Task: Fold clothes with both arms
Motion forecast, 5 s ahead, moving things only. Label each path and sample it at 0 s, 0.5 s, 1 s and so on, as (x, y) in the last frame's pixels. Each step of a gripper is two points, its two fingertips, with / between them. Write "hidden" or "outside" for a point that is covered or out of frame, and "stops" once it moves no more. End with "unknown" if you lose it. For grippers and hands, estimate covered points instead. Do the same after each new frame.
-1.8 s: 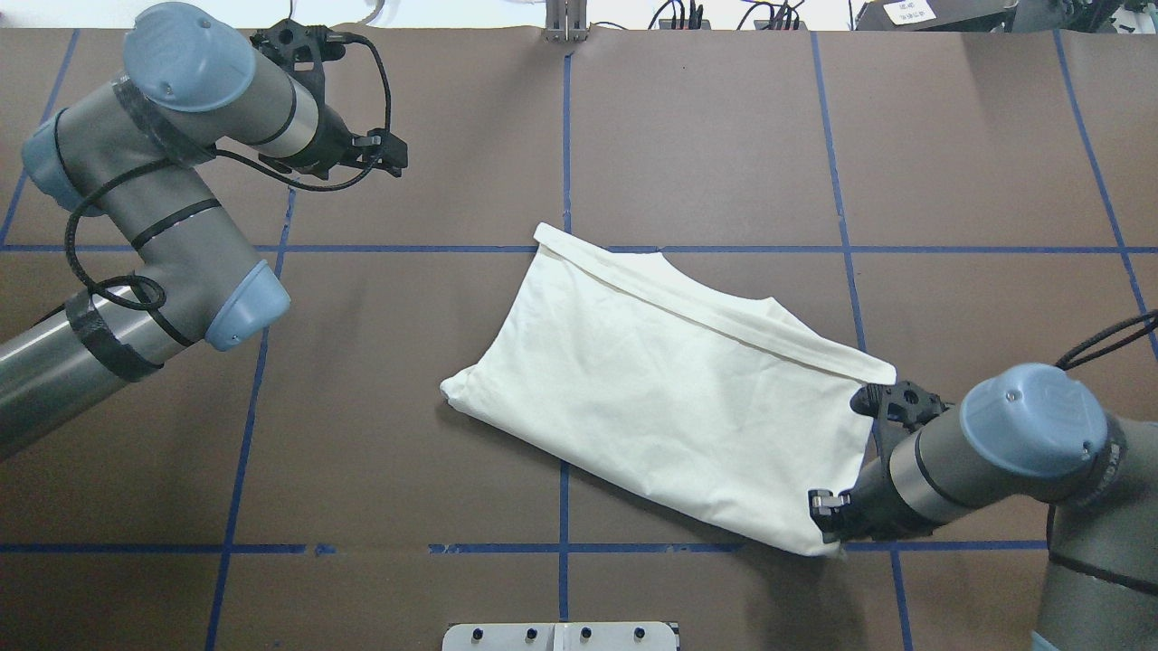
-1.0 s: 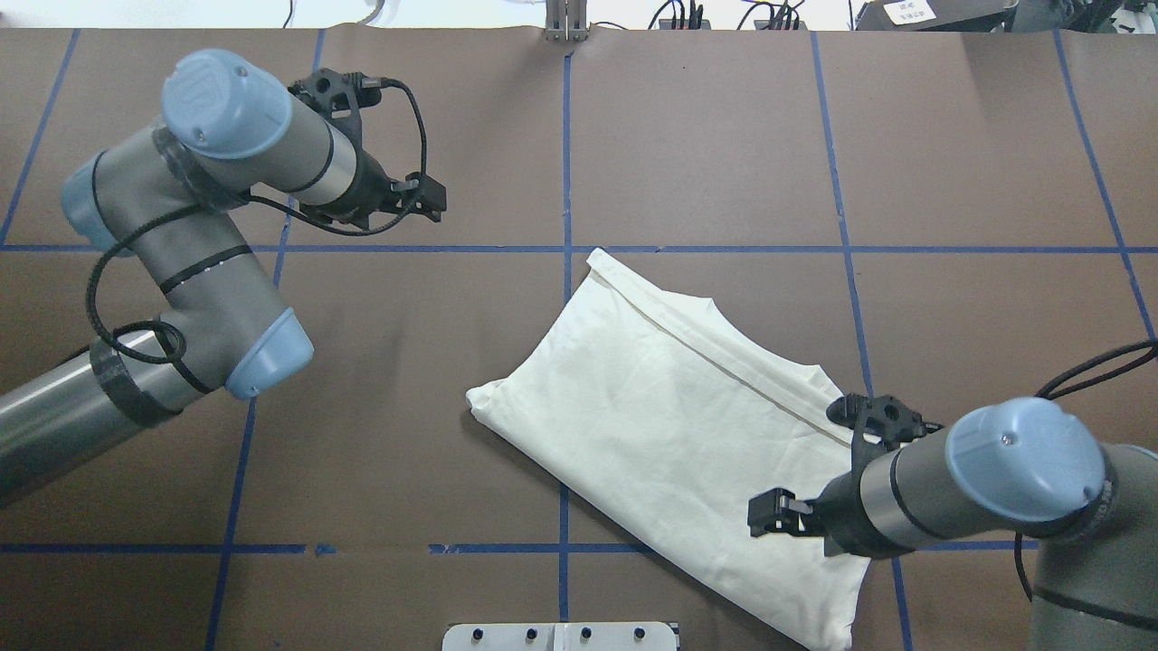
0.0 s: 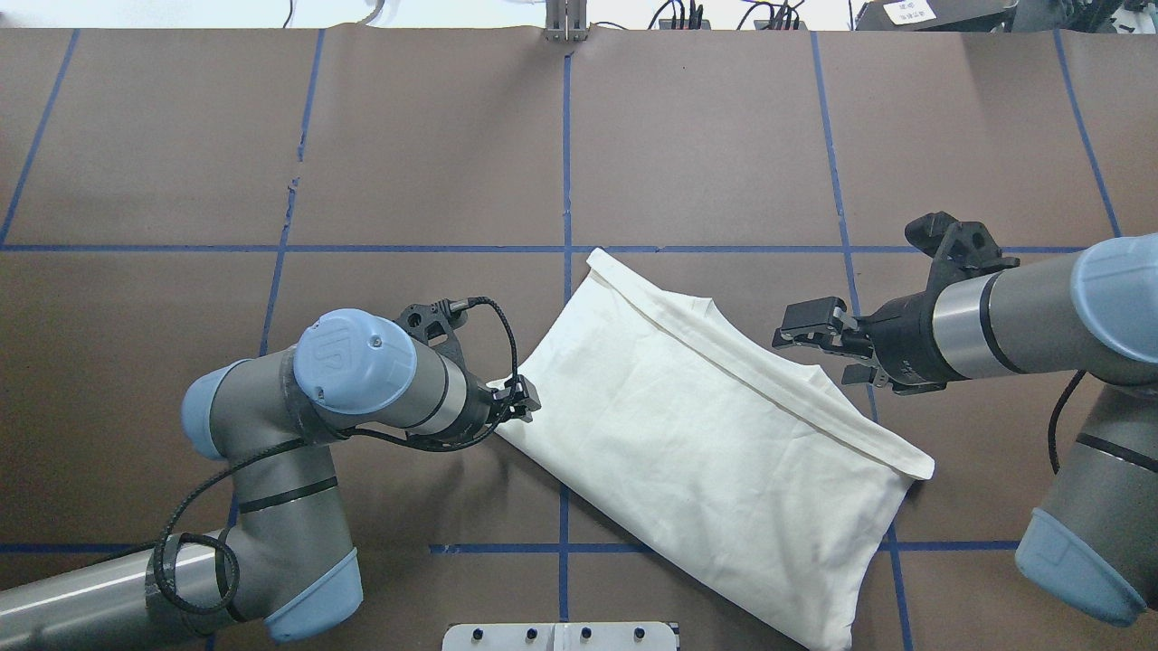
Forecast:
white folded shirt: (700, 436) (700, 436) (700, 436) (672, 420) (624, 375) (586, 318) (581, 304) stops
robot's left gripper: (473, 436)/(527, 415) (475, 427)/(525, 407) (480, 426)/(515, 412) (486, 384)/(489, 382) (471, 231)/(474, 230) (487, 149)/(490, 148) (494, 139)/(498, 137) (448, 124)/(490, 111) (392, 157)/(456, 145) (363, 174)/(433, 162) (358, 182)/(429, 170)
robot's right gripper: (776, 341)/(840, 375) (774, 339)/(838, 373) (774, 339)/(838, 373) (775, 339)/(839, 373) (776, 337)/(840, 372) (779, 334)/(843, 368) (780, 332)/(843, 366) (768, 326)/(831, 357) (718, 315)/(787, 336) (674, 363)/(743, 374) (655, 407)/(722, 413)

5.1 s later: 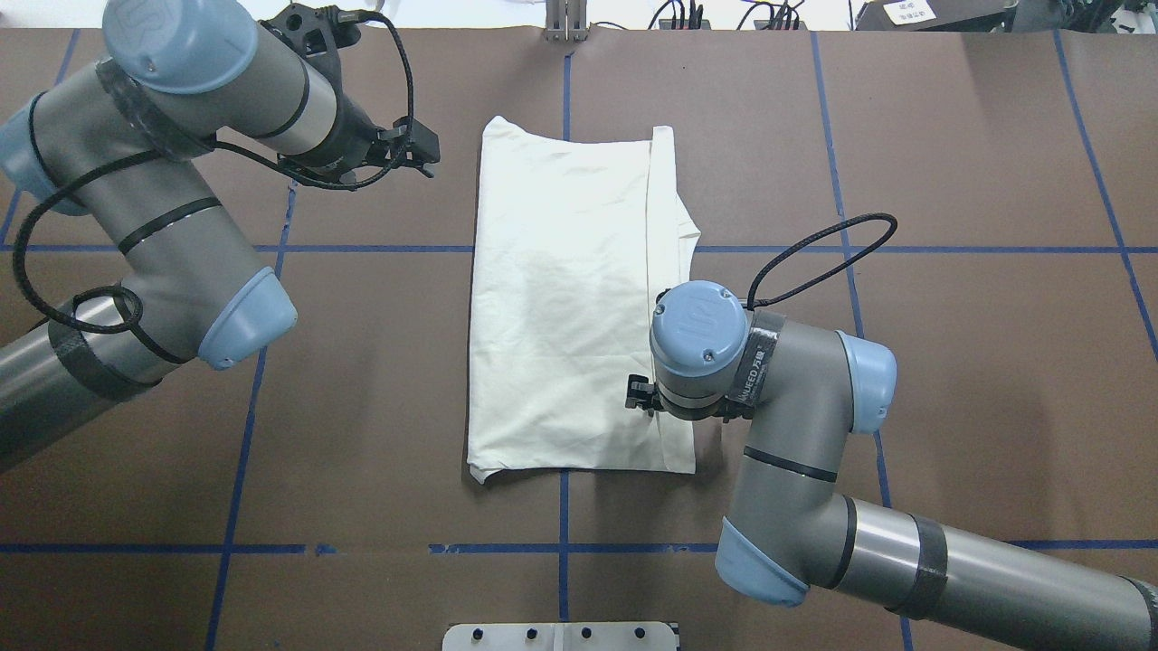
robot's left gripper: (358, 182)/(429, 171) (359, 186)/(430, 174) (363, 192)/(433, 181) (367, 199)/(438, 189) (372, 206)/(442, 195) (377, 211)/(447, 201) (381, 216)/(451, 206) (380, 215)/(451, 206) (385, 210)/(456, 200) stops
robot's right gripper: (654, 410)/(722, 415) (655, 418)/(722, 423) (657, 420)/(725, 425) (662, 421)/(730, 427) (671, 422)/(739, 428) (691, 418)/(760, 421) (715, 406)/(784, 409) (699, 370)/(770, 371) (680, 332)/(751, 329) (678, 314)/(744, 311) (665, 305)/(730, 302)

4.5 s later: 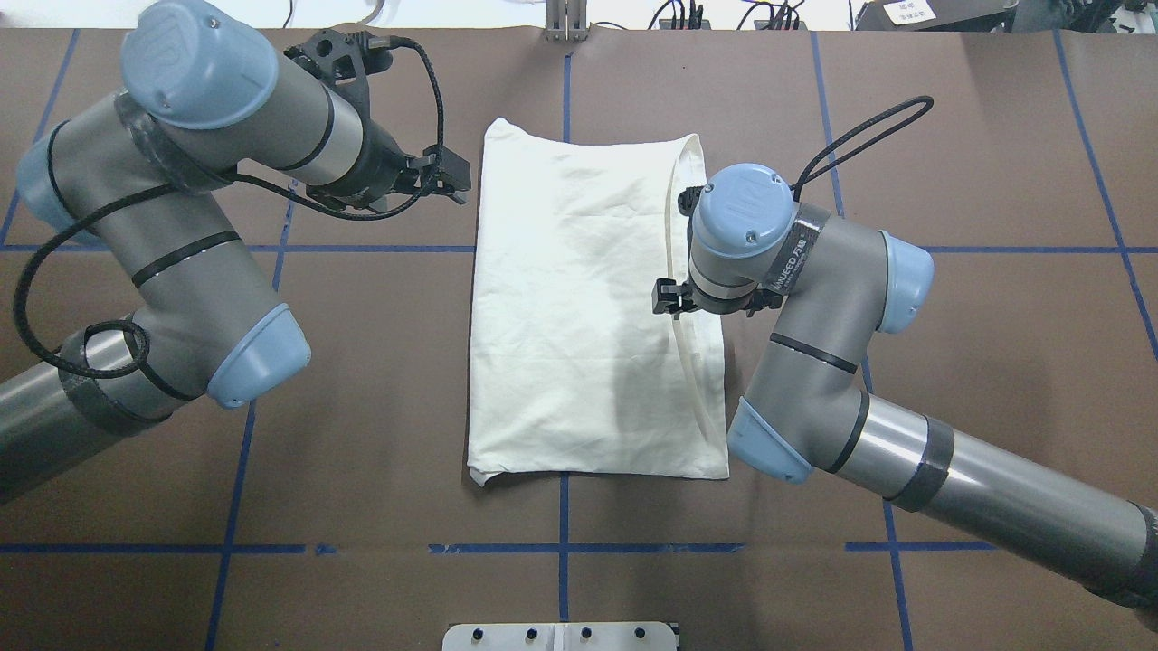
robot's left gripper: (389, 206)/(460, 196) (389, 206)/(461, 197) (390, 205)/(462, 196) (391, 205)/(463, 195) (393, 215)/(464, 203) (436, 321)/(502, 293) (458, 422)/(515, 390) (470, 466)/(520, 436) (459, 471)/(502, 446) (465, 470)/(503, 448) (483, 458)/(487, 455)
robot's right gripper: (678, 314)/(744, 311) (665, 305)/(730, 302) (680, 301)/(744, 300) (708, 293)/(772, 292) (708, 286)/(774, 285) (710, 286)/(780, 288) (702, 287)/(774, 294) stops

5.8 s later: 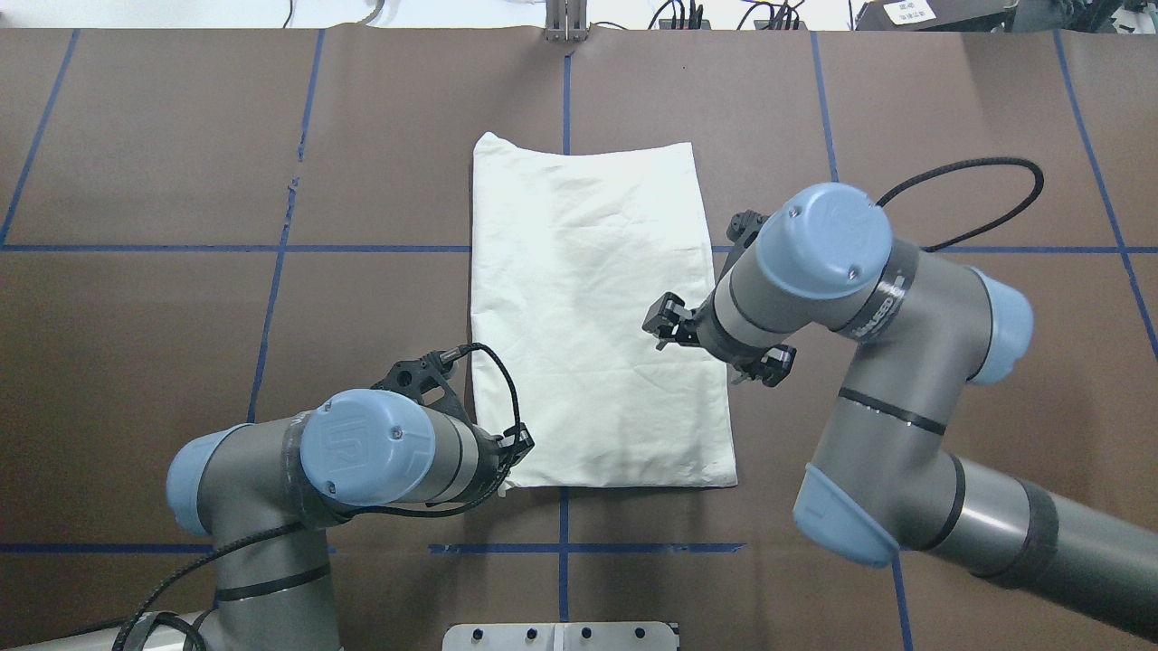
white folded shirt: (597, 320) (597, 321) (597, 323) (597, 324) (597, 325) (597, 325) (599, 327) (595, 336) (580, 367) (576, 353) (572, 330)
robot's left gripper: (499, 468)/(503, 466) (502, 470)/(506, 468) (506, 472)/(510, 470) (510, 474)/(514, 471) (515, 473)/(518, 471) (516, 473)/(520, 471) (518, 476)/(522, 474) (522, 482)/(526, 480) (511, 542)/(515, 540) (498, 535)/(502, 533) (478, 373)/(482, 371)
robot's right gripper: (663, 344)/(732, 373) (660, 395)/(718, 438) (669, 434)/(725, 478) (672, 451)/(729, 494) (670, 454)/(725, 495) (673, 457)/(718, 491) (684, 463)/(688, 466) (677, 447)/(679, 449) (678, 484)/(680, 485) (649, 485)/(651, 487) (648, 363)/(650, 365)

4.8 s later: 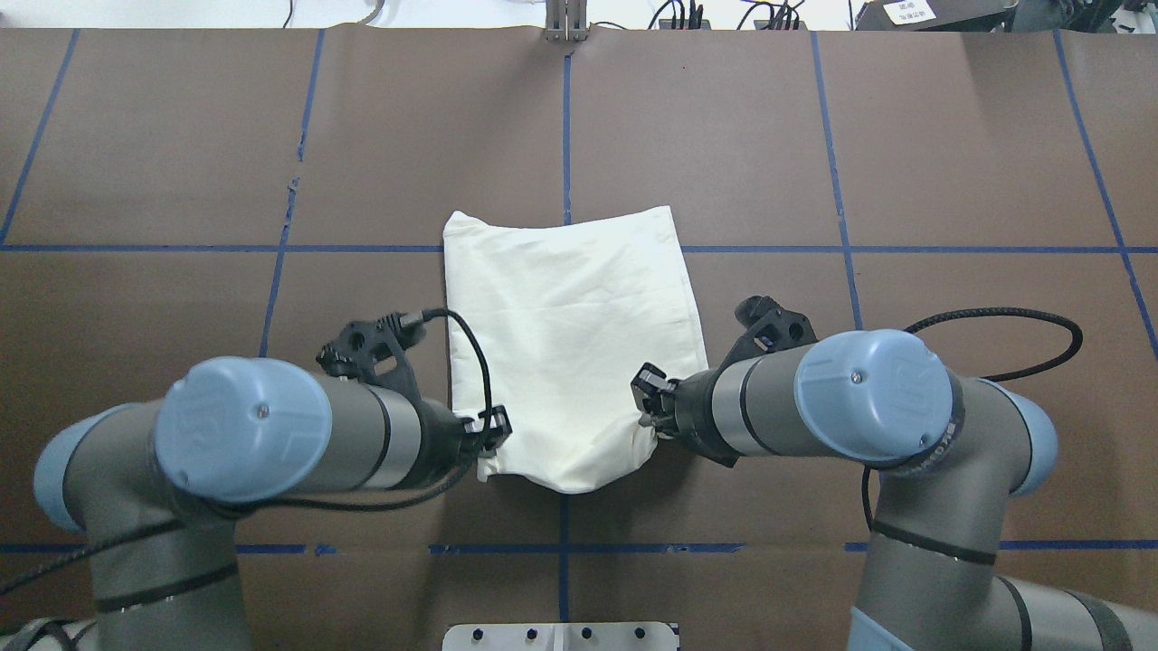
white folded shirt: (574, 345) (576, 314) (579, 292) (577, 275) (574, 265) stops
robot's left gripper: (487, 452)/(491, 450) (479, 298)/(483, 296) (485, 253)/(488, 252) (486, 240)/(490, 238) (446, 189)/(481, 178) (425, 178)/(486, 161) (416, 218)/(471, 195) (420, 231)/(472, 201) (412, 217)/(464, 184) (408, 212)/(461, 177) (405, 208)/(458, 173)
robot's right gripper: (645, 421)/(648, 423) (650, 292)/(652, 294) (631, 231)/(632, 233) (628, 209)/(632, 214) (614, 155)/(645, 195) (606, 140)/(649, 192) (592, 175)/(640, 221) (597, 200)/(650, 236) (613, 218)/(670, 240) (645, 206)/(703, 222) (691, 157)/(750, 170)

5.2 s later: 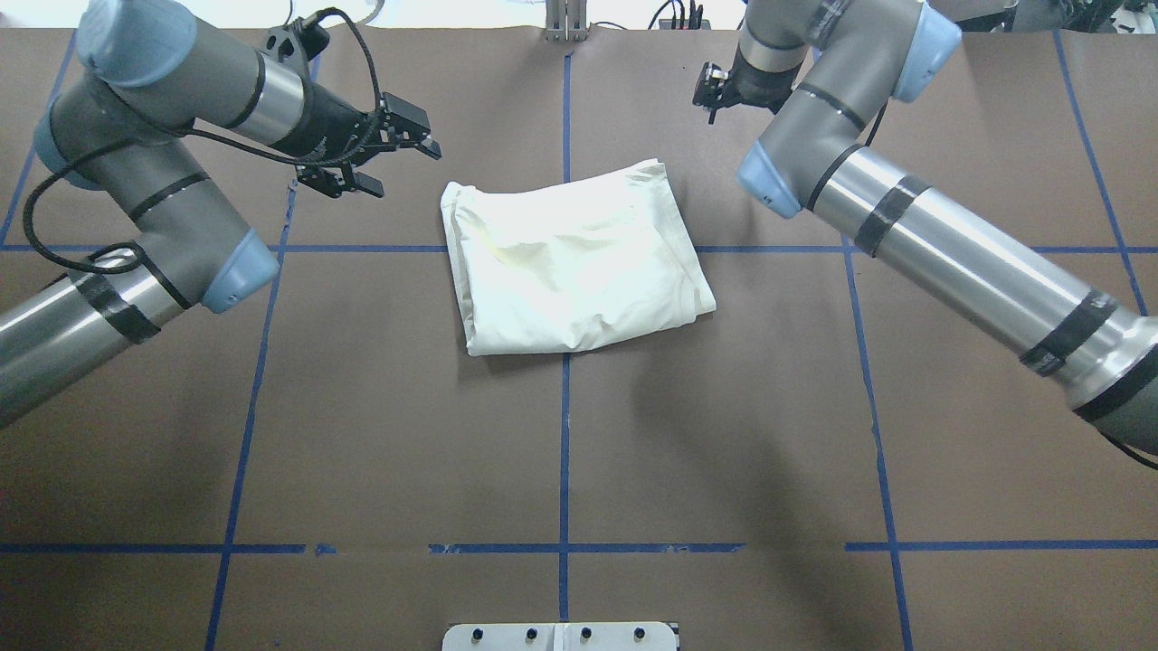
robot's left gripper: (384, 190)/(437, 156) (226, 83)/(284, 72) outside/(36, 7) outside outside outside outside stops
robot's right gripper: (716, 122)/(778, 133) (891, 61)/(962, 60) (1150, 89)/outside outside outside outside outside outside outside outside outside

